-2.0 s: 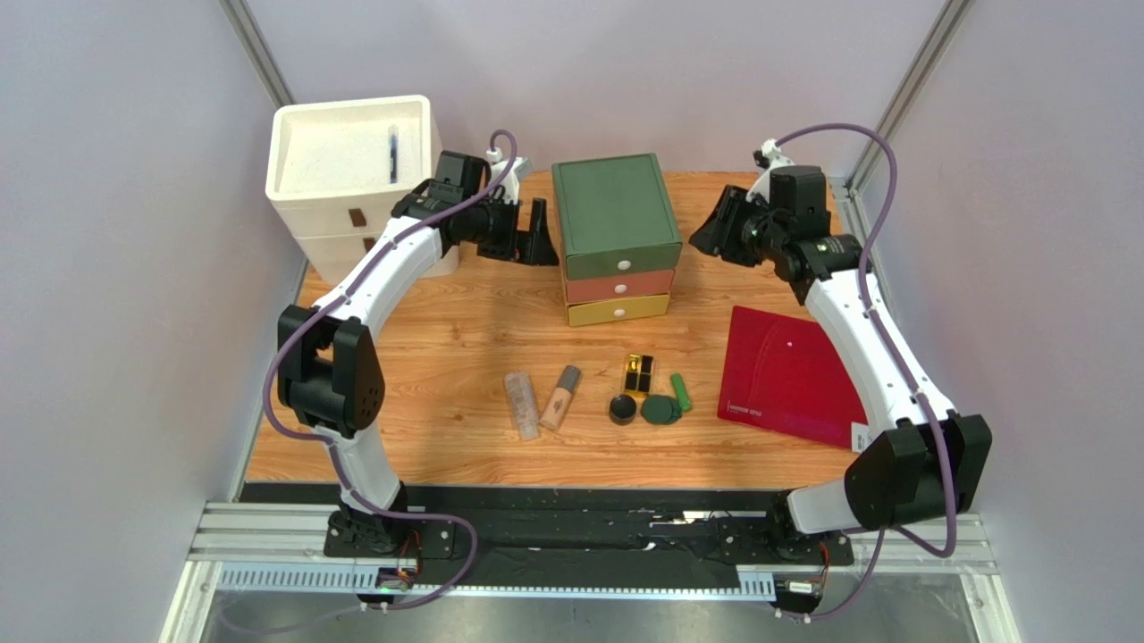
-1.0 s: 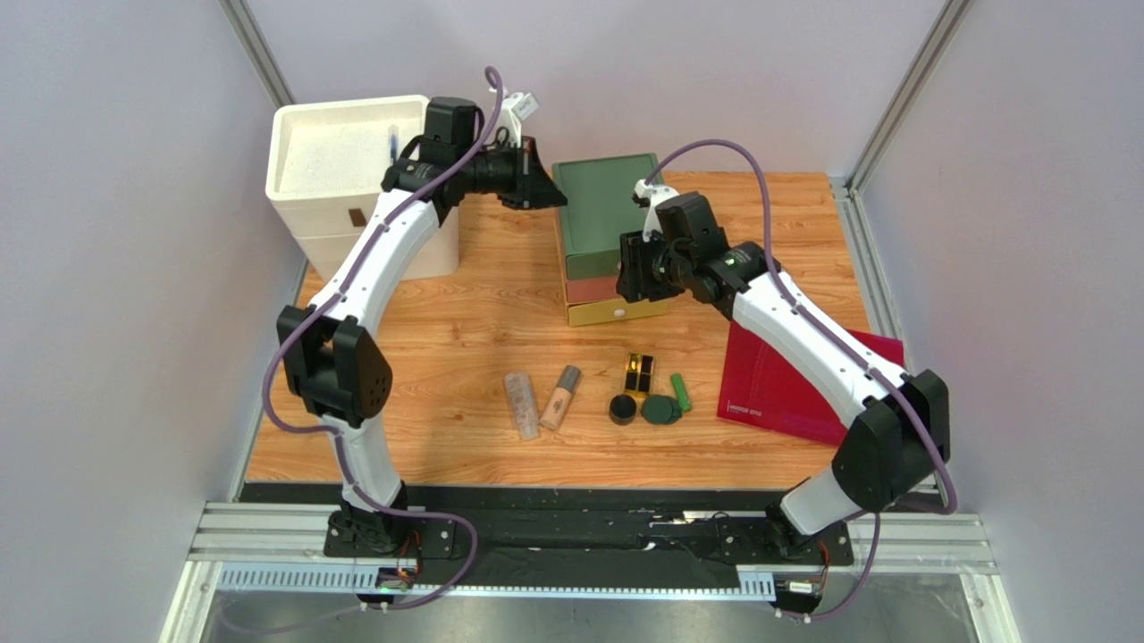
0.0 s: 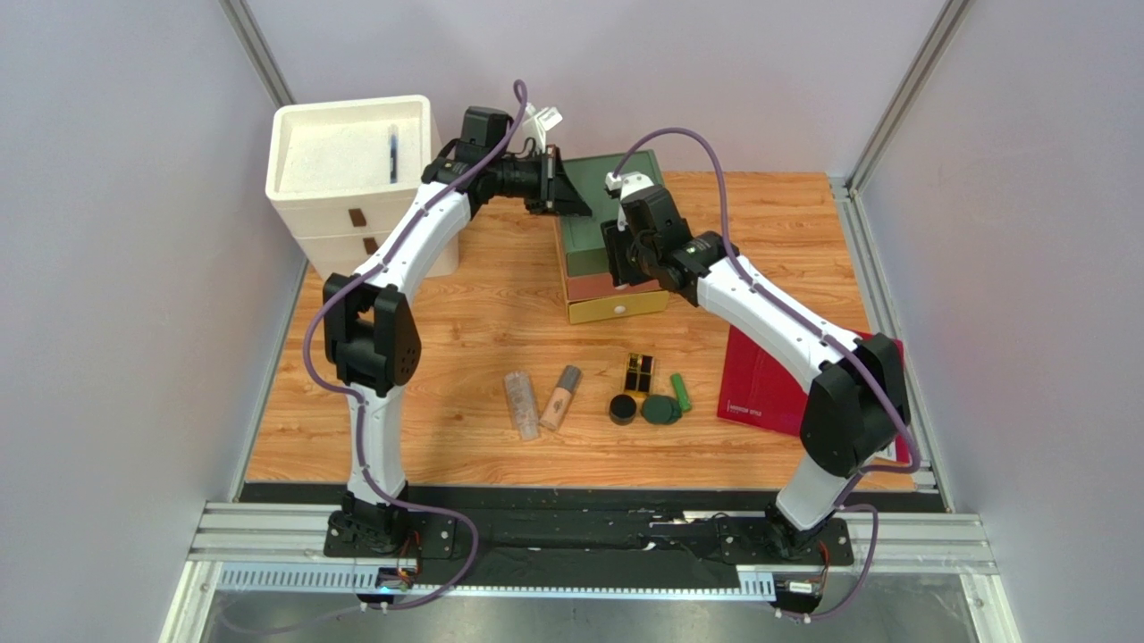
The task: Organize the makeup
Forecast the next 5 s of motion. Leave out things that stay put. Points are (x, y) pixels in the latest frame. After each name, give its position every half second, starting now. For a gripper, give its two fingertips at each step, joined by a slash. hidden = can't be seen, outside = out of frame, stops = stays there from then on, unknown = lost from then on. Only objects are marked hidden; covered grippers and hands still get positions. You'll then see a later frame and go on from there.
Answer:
green drawer: (622, 257) (622, 255) (620, 254) (622, 263) (629, 285) stops
robot's left gripper: (592, 212)/(592, 212) (592, 216)/(592, 216) (592, 217)/(592, 217) (594, 218)/(594, 218) (596, 215)/(596, 215) (595, 215)/(595, 215) (584, 210)/(591, 209) (523, 209)/(559, 215) (494, 361)/(534, 351) (502, 394)/(542, 383) (526, 405)/(537, 402)
robot's right gripper: (615, 269)/(632, 264) (617, 264)/(630, 261) (624, 261)/(627, 260) (628, 280)/(631, 280) (640, 325)/(647, 322) (630, 313)/(638, 310) (649, 322)/(685, 306) (641, 220)/(677, 213) (645, 177)/(664, 176) (632, 192)/(632, 192) (627, 196)/(627, 196)

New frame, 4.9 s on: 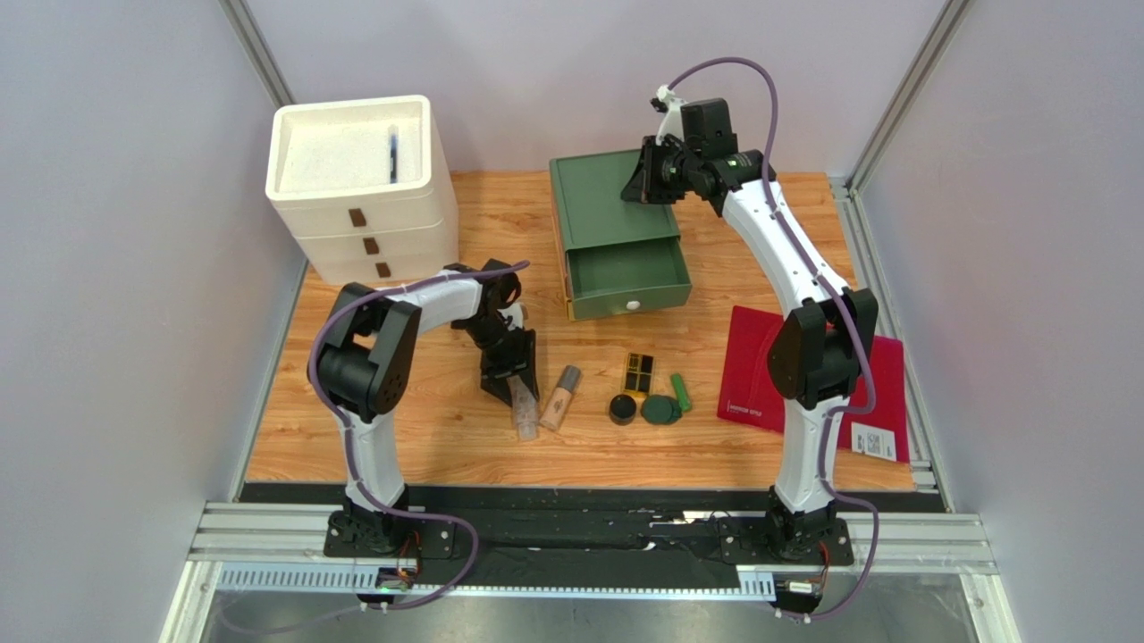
clear plastic bottle: (522, 405) (521, 387) (506, 279) (556, 222) (602, 249) (634, 269) (644, 281) (650, 286) stops
robot's left gripper: (516, 404)/(539, 398) (515, 396)/(532, 393) (500, 265)/(520, 268) (546, 195)/(566, 202) (605, 224)/(622, 233) (616, 238)/(644, 259) (590, 240)/(623, 264) (540, 359)/(576, 379) (566, 367)/(597, 384) (532, 354)/(568, 370) (540, 396)/(565, 405)

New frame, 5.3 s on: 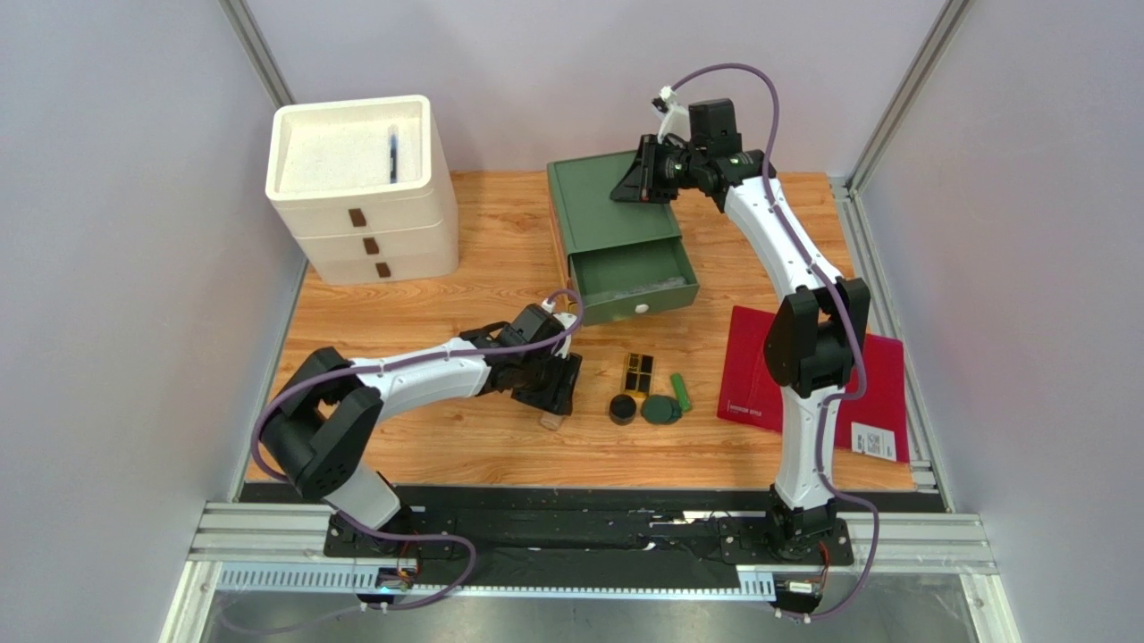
green drawer: (635, 280) (635, 280) (635, 280) (635, 280) (635, 280) (635, 280) (635, 280) (633, 278) (628, 266) (621, 255) (620, 254)
beige foundation tube with grey cap: (558, 397) (552, 399) (508, 377) hidden hidden (609, 287) (611, 291) hidden hidden hidden hidden
robot's left gripper: (548, 403)/(572, 411) (558, 404)/(568, 407) (505, 376)/(517, 379) (553, 230)/(566, 236) (615, 261)/(624, 270) (608, 252)/(631, 275) (643, 300)/(643, 300) (626, 334)/(626, 334) (616, 287)/(616, 287) (599, 259)/(599, 259) (539, 160)/(593, 179)

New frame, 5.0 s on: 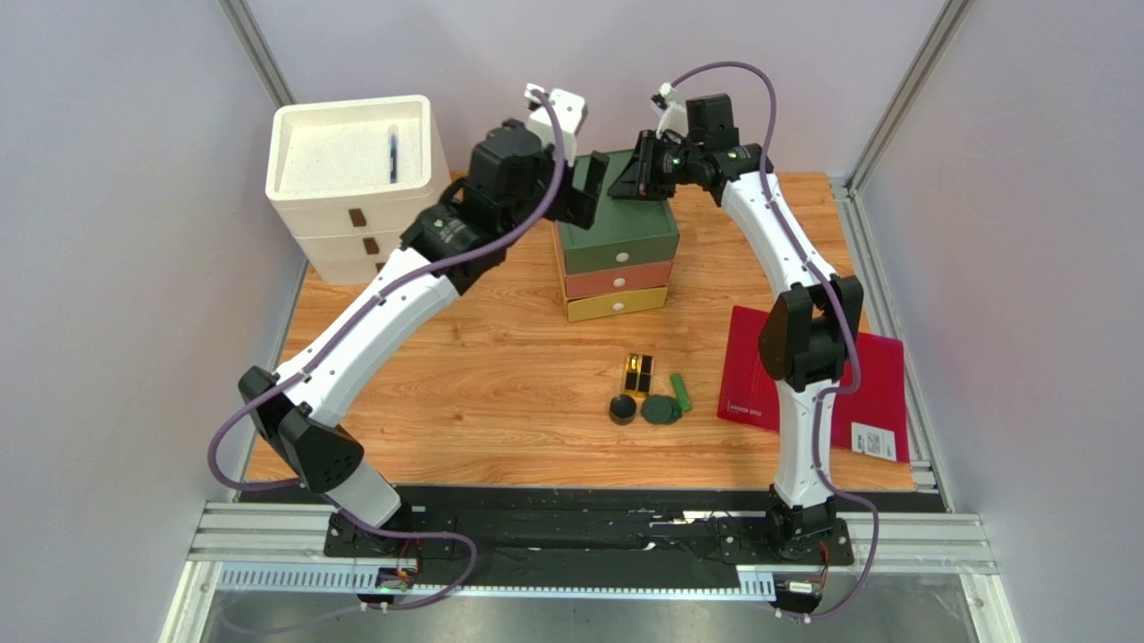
robot's left gripper: (545, 167)/(597, 187) (551, 195)/(590, 202) (561, 200)/(585, 202) (564, 194)/(581, 196) (584, 195)/(584, 195) (589, 195)/(589, 195) (591, 206)/(591, 206) (588, 213)/(588, 213) stops
robot's right gripper: (613, 192)/(615, 193) (639, 200)/(654, 202) (634, 277)/(645, 293) (632, 279)/(640, 295) (626, 288)/(628, 304) (620, 293)/(623, 305) (621, 279)/(627, 290) (629, 279)/(639, 293) (613, 299)/(621, 310) (607, 278)/(612, 286) (612, 275)/(616, 284)

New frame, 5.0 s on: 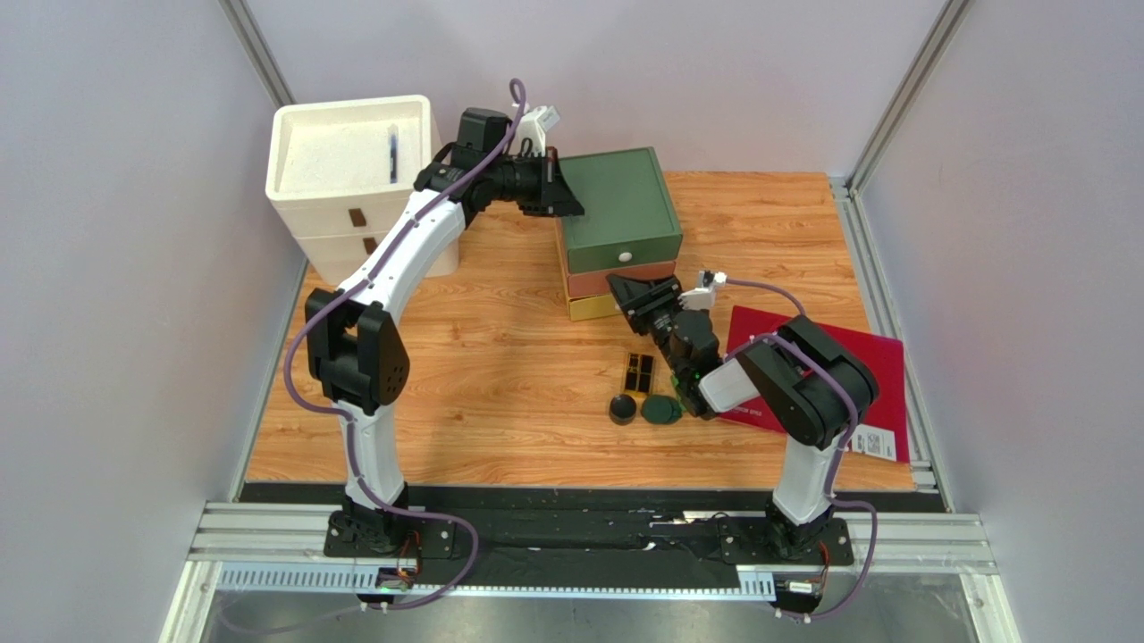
robot's right gripper: (611, 275)/(616, 284) (623, 279)/(627, 290) (622, 281)/(625, 290) (619, 278)/(621, 288) (616, 274)/(619, 283) (622, 272)/(625, 280) (615, 269)/(616, 272) (619, 282)/(620, 286) (614, 308)/(615, 312) (616, 318)/(619, 324) (621, 320)/(635, 336)

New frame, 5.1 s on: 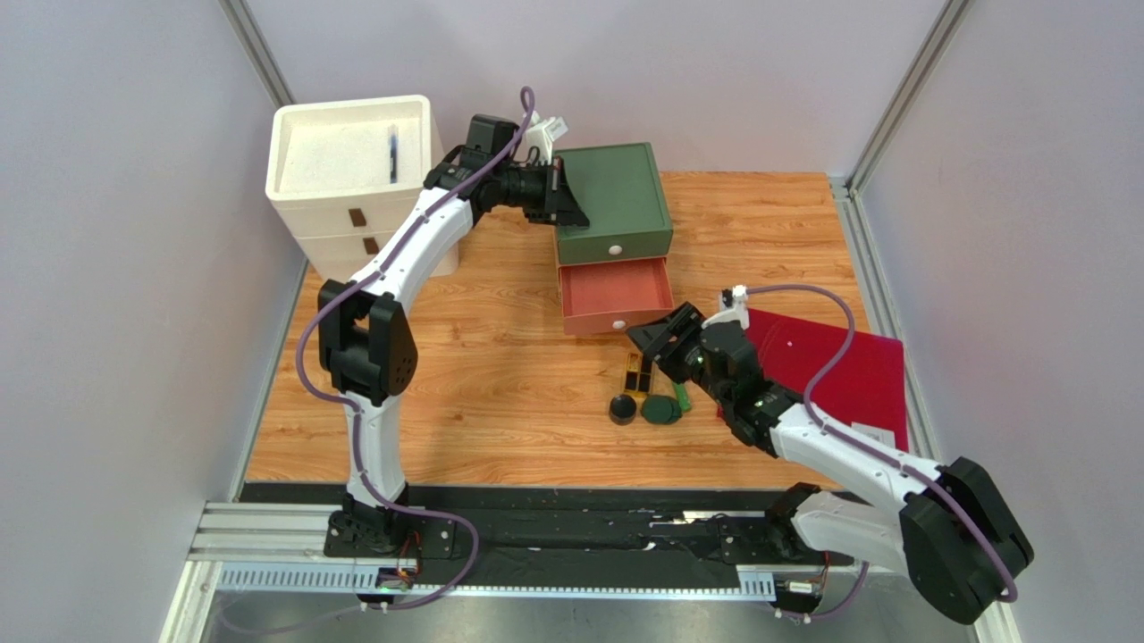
small round black jar: (622, 409) (622, 409) (622, 409) (621, 410) (620, 411) (616, 398) (613, 352) (617, 296) (611, 299) stops
robot's right gripper: (627, 332)/(644, 346) (592, 366)/(629, 360) (591, 418)/(624, 399) (604, 418)/(635, 400) (612, 423)/(632, 410) (612, 423)/(629, 410) (597, 334)/(616, 320) (607, 293)/(626, 282) (600, 293)/(626, 277) (619, 295)/(643, 281) (658, 374)/(669, 367)

